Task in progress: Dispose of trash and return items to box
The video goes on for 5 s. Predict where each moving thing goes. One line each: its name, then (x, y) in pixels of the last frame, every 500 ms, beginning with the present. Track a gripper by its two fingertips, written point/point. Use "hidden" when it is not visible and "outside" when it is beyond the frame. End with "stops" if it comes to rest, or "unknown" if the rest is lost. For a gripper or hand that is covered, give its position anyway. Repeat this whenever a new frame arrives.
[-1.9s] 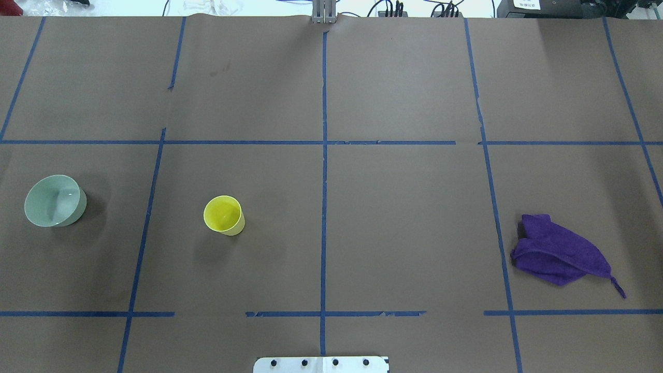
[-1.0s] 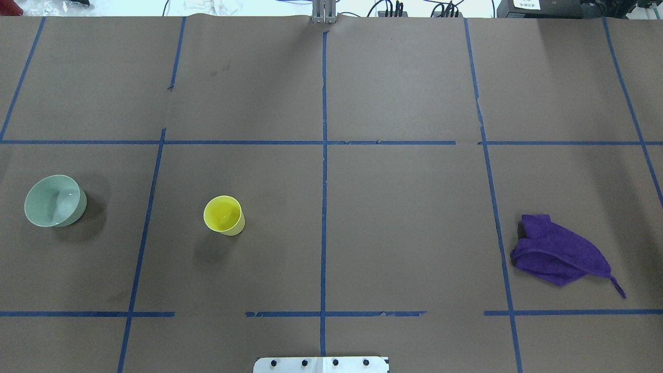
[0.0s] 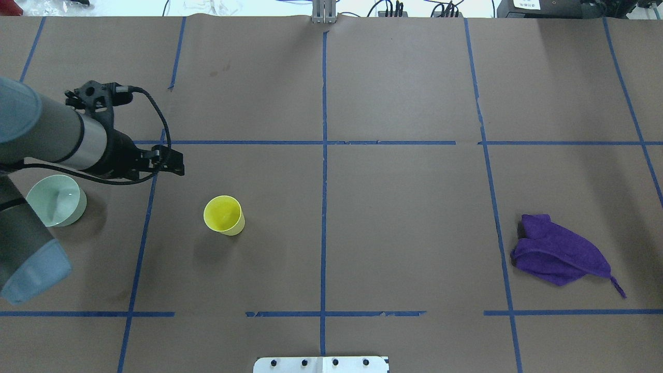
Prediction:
yellow cup: (224, 216) (224, 216) (224, 216) (224, 216) (226, 207) (208, 162) (149, 115) (91, 71) (47, 49) (23, 40) (4, 35)
robot's left gripper: (137, 173)/(179, 168) (182, 202)/(222, 197) (187, 215)/(226, 211) (194, 220)/(225, 217) (215, 215)/(216, 214) (195, 168)/(196, 167) (145, 117)/(147, 117) (71, 68)/(72, 68) (22, 42)/(23, 43) outside outside
robot's right gripper: outside outside outside outside outside outside (604, 148)/(646, 153) (543, 197)/(583, 204) (517, 230)/(557, 235) (521, 246)/(561, 250) (532, 249)/(549, 251)

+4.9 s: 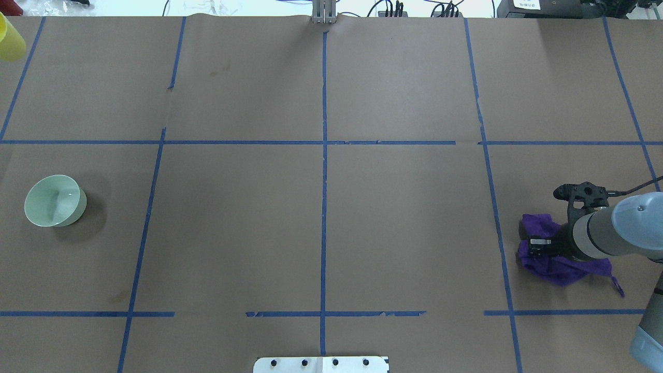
purple cloth: (561, 252) (558, 246) (579, 222) (604, 196) (631, 173) (648, 172) (659, 172) hidden hidden hidden hidden
robot's right gripper: (528, 249)/(554, 251) (540, 242)/(543, 243) (560, 214)/(564, 215) (611, 185)/(615, 186) (658, 172)/(662, 173) outside outside outside outside outside outside

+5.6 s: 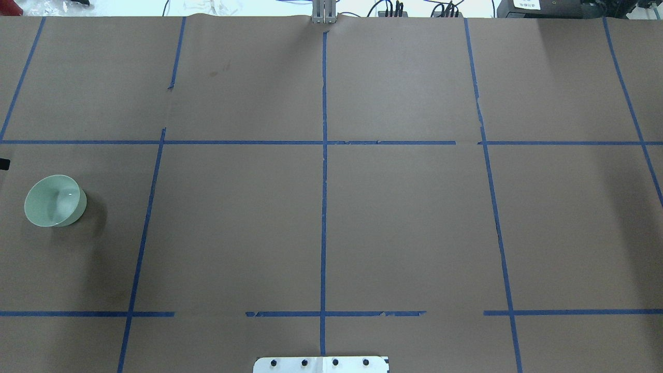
pale green bowl: (55, 201) (55, 201) (55, 201) (55, 201) (59, 199) (56, 206) (11, 191) hidden hidden hidden hidden
robot's left gripper: outside/(8, 165) outside/(23, 173) (4, 183)/(38, 189) (15, 199)/(45, 204) (42, 200)/(47, 201) (45, 208)/(46, 208) outside outside outside outside outside

